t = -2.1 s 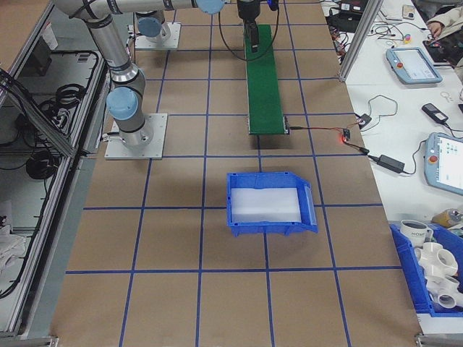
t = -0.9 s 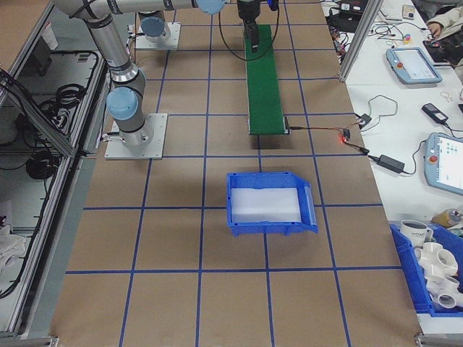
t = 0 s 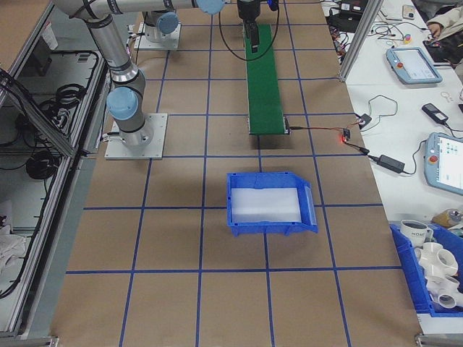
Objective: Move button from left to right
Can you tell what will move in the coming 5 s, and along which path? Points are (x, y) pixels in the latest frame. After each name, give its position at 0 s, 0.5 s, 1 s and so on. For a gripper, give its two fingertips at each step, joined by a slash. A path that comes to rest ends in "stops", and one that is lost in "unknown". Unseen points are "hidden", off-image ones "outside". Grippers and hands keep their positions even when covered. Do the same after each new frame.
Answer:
robot's left gripper: outside outside outside outside outside outside outside outside outside (270, 10)/(270, 11) (263, 28)/(263, 29)

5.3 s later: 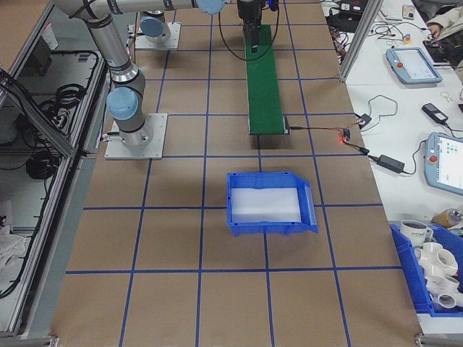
white button with green cap: hidden hidden hidden hidden hidden (255, 46) (255, 50) (256, 56) (256, 62) (257, 67) (258, 72)
robot's left gripper: (260, 29)/(260, 32) (256, 24)/(255, 34) (261, 17)/(262, 26) outside/(264, 2) outside stops
robot's right gripper: (251, 39)/(255, 53) (251, 39)/(255, 53) (251, 39)/(255, 53) (251, 39)/(255, 53) (252, 39)/(257, 53) (258, 47)/(262, 63) (263, 60)/(266, 77) (266, 67)/(268, 84) (267, 73)/(264, 89) stops

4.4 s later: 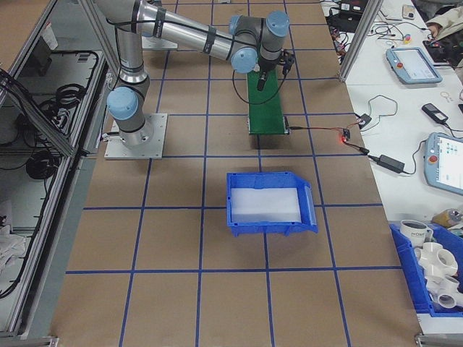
white button with green cap: (257, 67) (258, 72) (258, 77) (259, 83) (259, 89) (260, 94) (261, 100) (262, 106) (267, 118) (276, 135) (278, 161)
robot's right gripper: (266, 74)/(261, 90) (267, 72)/(261, 88) (267, 71)/(261, 88) (268, 71)/(263, 88) (267, 75)/(262, 91) (265, 82)/(262, 97) (262, 100)/(262, 100) (262, 108)/(262, 108) (270, 112)/(270, 112) (281, 132)/(281, 132) (279, 168)/(279, 168)

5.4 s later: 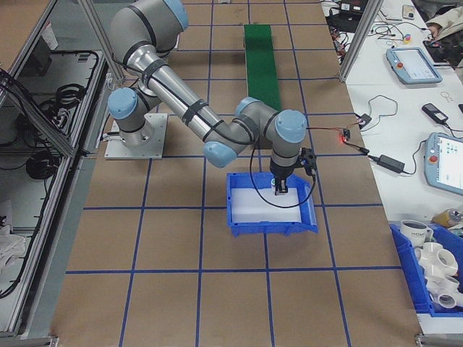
white button with green cap: (277, 186) (273, 192) (270, 199) (267, 204) stops
robot's right gripper: (278, 189)/(278, 189) (271, 202)/(271, 202) (269, 206)/(269, 206) (266, 204)/(267, 207) (266, 194)/(269, 215) (265, 191)/(269, 213) (259, 163)/(262, 185) (254, 108)/(255, 128) (249, 63)/(248, 79) (248, 35)/(248, 51) (251, 31)/(251, 48)

